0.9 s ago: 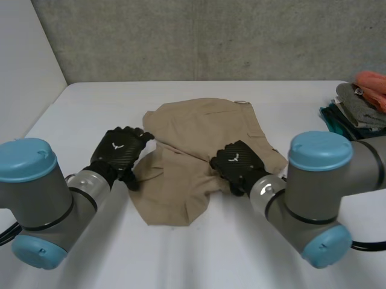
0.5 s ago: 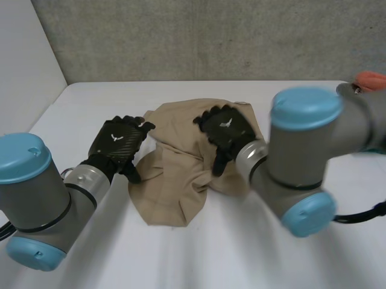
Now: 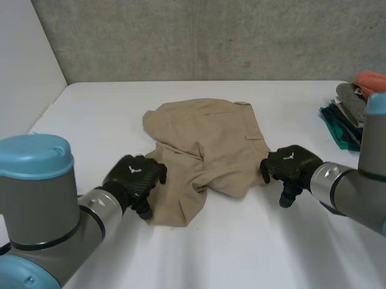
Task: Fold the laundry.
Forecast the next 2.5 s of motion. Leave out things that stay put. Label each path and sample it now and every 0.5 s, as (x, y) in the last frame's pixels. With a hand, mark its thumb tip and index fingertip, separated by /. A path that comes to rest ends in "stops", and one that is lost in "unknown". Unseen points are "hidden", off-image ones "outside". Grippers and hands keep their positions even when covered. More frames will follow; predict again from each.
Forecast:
tan shorts: (199, 154) (193, 152) (194, 137) (195, 120) (197, 57) (194, 85)
left robot hand: (147, 217)/(163, 182) (153, 231)/(174, 181) (135, 171)/(148, 140) (106, 95)/(110, 77) outside (125, 147)/(131, 134)
right robot hand: (284, 205)/(267, 182) (250, 178)/(237, 149) (270, 137)/(259, 117) (289, 99)/(278, 83) outside (257, 148)/(245, 132)

